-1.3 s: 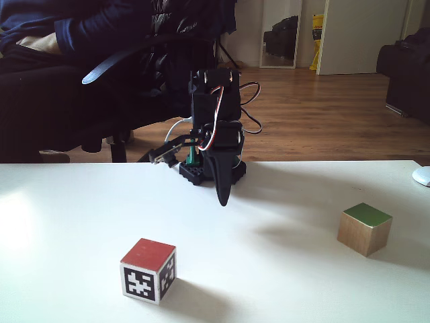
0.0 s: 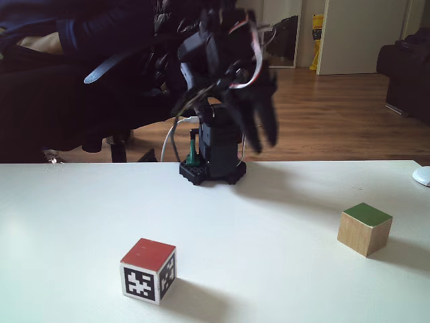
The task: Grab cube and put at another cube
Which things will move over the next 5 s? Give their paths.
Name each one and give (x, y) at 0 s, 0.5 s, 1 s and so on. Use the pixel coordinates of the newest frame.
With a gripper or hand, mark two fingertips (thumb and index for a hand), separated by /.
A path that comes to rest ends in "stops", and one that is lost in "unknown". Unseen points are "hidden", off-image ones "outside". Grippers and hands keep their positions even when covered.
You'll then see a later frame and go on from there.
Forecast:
wooden cube with green top: (365, 229) (365, 229) (365, 229) (365, 229) (365, 229) (359, 227) (365, 221) (317, 207) (269, 194) (222, 180) (189, 194)
person's hand: (19, 42)/(14, 50) (7, 49)/(4, 56) (2, 51)/(1, 57) (2, 51)/(1, 57) (3, 51)/(1, 57) (3, 51)/(1, 57) (4, 50)/(2, 57) (6, 48)/(4, 56) (8, 47)/(6, 54) (10, 45)/(7, 52) (11, 45)/(8, 52)
gripper: (259, 157)/(270, 151) (311, 161)/(341, 163) (337, 194)/(376, 209) (341, 205)/(385, 227) (343, 215)/(386, 240) (342, 227)/(378, 252) (352, 226)/(379, 243) (351, 182)/(378, 190) (281, 169)/(294, 172) (226, 197)/(223, 205) (194, 215)/(181, 230)

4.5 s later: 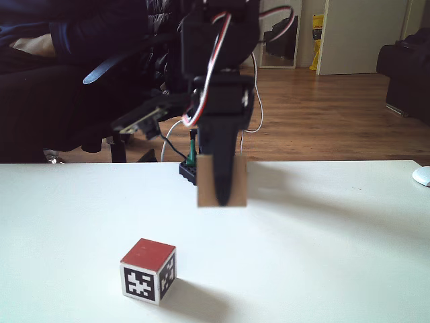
wooden cube with green top: (222, 180) (189, 194) (166, 204) (150, 211) (143, 218) (150, 226) (153, 231) stops
person's hand: (10, 45)/(7, 52) (11, 45)/(8, 52) (13, 44)/(9, 52) (14, 44)/(11, 52) (16, 44)/(12, 52) (16, 44)/(12, 52) (17, 43)/(12, 51) (18, 42)/(14, 50) (22, 41)/(17, 49) outside outside
gripper: (226, 197)/(223, 205) (194, 215)/(181, 230) (160, 211)/(142, 226) (147, 222)/(127, 239) (154, 230)/(136, 249) (161, 236)/(144, 256) (168, 232)/(145, 264) (203, 144)/(190, 147) (239, 115)/(244, 90) (234, 206)/(234, 206) (234, 206)/(234, 206)

